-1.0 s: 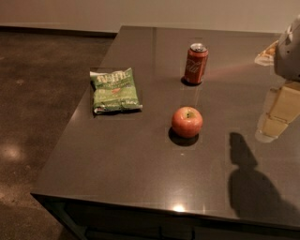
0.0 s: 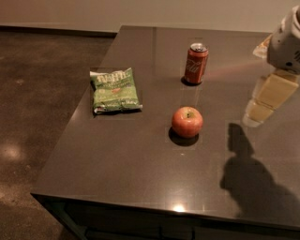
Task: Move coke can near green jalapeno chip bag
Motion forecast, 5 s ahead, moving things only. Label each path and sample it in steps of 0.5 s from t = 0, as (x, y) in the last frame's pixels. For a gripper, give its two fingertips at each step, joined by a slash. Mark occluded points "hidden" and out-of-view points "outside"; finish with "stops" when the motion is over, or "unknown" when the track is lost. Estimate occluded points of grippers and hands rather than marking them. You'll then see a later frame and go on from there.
red coke can: (196, 64) (196, 64) (196, 64) (196, 64) (196, 64) (196, 64) (195, 64) (194, 63) (187, 60) (171, 61) (163, 63)
robot gripper: (250, 123)/(255, 53) (229, 99)/(248, 44) (212, 82)/(241, 41) (199, 73)/(228, 43) (189, 67)/(214, 45) (184, 65)/(206, 46) (183, 64)/(200, 48) (185, 62)/(195, 51) (178, 59)/(186, 49) (163, 61)/(170, 50) (155, 64)/(162, 53)

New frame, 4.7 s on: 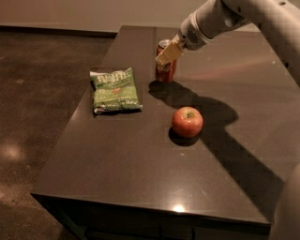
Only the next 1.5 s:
red coke can: (166, 61) (162, 64) (158, 67) (155, 69)
robot gripper: (158, 61)/(165, 51) (154, 65)/(161, 54) (150, 69)/(156, 57) (147, 71)/(153, 60)

